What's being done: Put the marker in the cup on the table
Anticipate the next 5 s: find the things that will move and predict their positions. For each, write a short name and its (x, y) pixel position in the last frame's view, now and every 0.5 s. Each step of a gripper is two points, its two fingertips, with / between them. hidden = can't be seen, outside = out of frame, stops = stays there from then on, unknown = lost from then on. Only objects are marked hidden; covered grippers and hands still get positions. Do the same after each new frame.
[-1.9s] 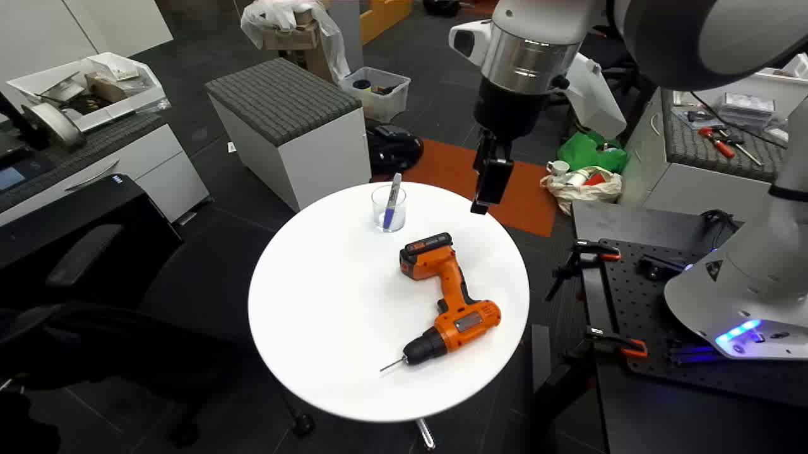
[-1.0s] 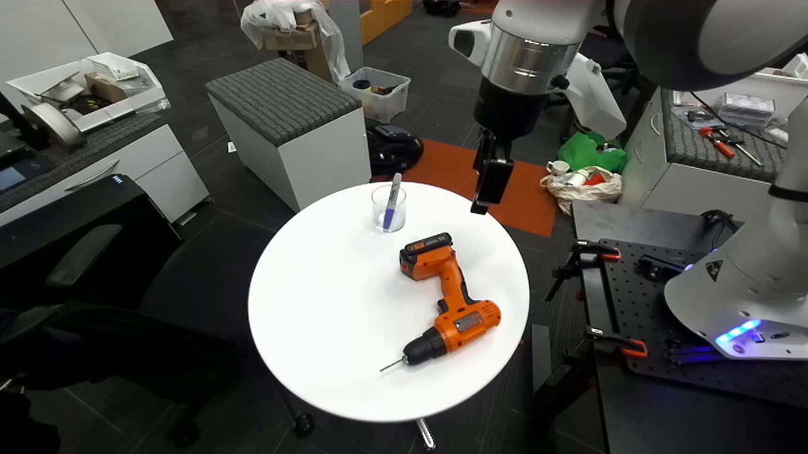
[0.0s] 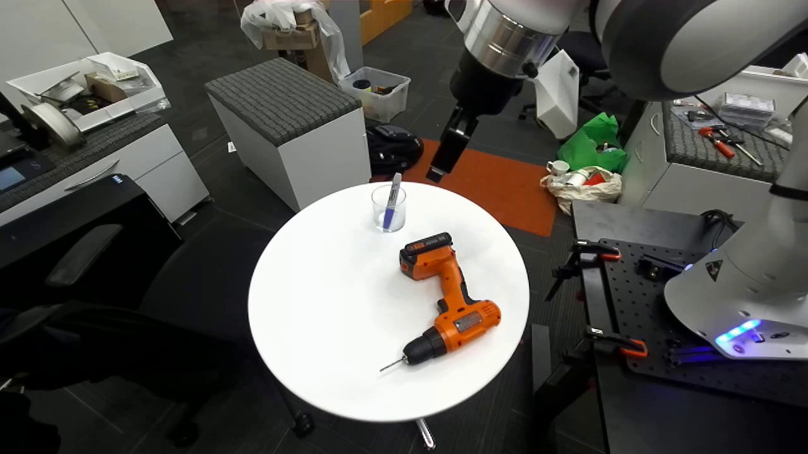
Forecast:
gripper: (447, 142)/(432, 177) (435, 92)/(407, 123) (435, 46)/(396, 73) (445, 30)/(400, 53) (432, 76)/(394, 98) (410, 78)/(369, 93) (401, 91)/(360, 102) (386, 136)/(347, 146) (393, 157)/(355, 162) (402, 164)/(363, 166) (409, 172)/(372, 175)

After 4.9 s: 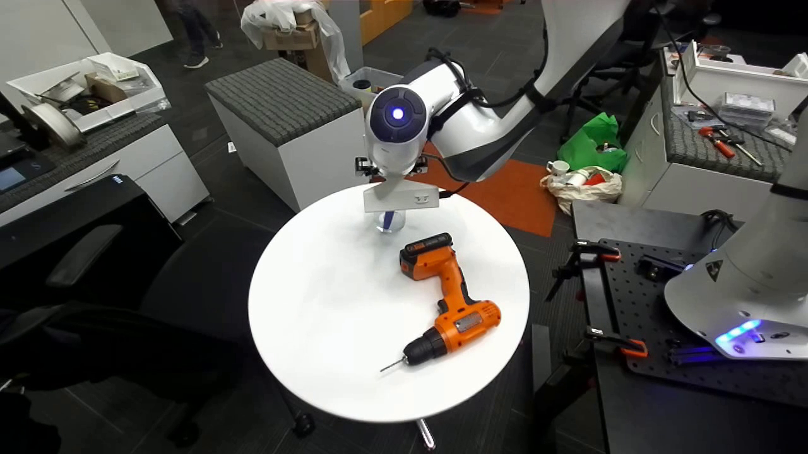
grey marker with blue cap: (391, 202) (391, 202) (391, 202) (391, 202) (391, 202) (390, 201) (386, 201) (385, 193) (382, 180) (377, 164) (372, 149)
gripper: (408, 172)/(371, 175) (413, 171)/(376, 172) (410, 171)/(374, 174) (408, 174)/(372, 178) (402, 177)/(376, 180) (393, 178)/(384, 179) (390, 178)/(382, 179) (387, 173)/(378, 175) (394, 153)/(385, 155) (397, 133)/(387, 135) (381, 123)/(371, 124)

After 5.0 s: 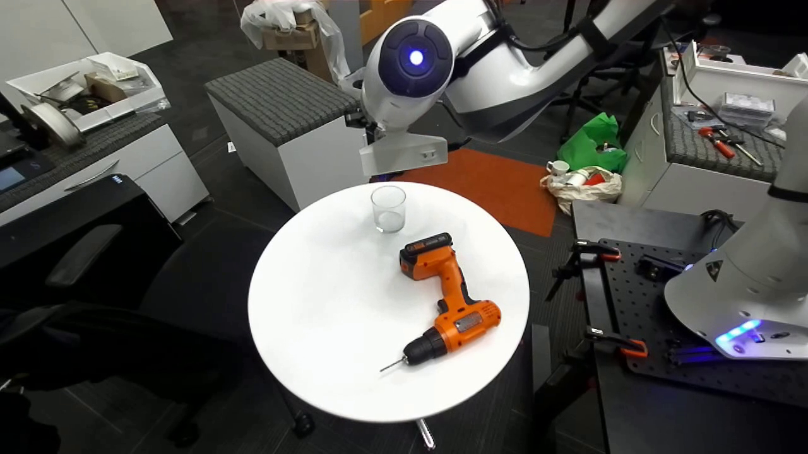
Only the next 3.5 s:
grey marker with blue cap: (372, 149) (362, 196) (364, 248) (379, 277) (378, 293) (377, 301) stops
gripper: (381, 123)/(371, 124) (361, 165)/(350, 167) (355, 216)/(345, 221) (362, 249)/(353, 256) (365, 252)/(356, 263) (375, 240)/(350, 269) (385, 226)/(357, 262) (395, 200)/(365, 238)

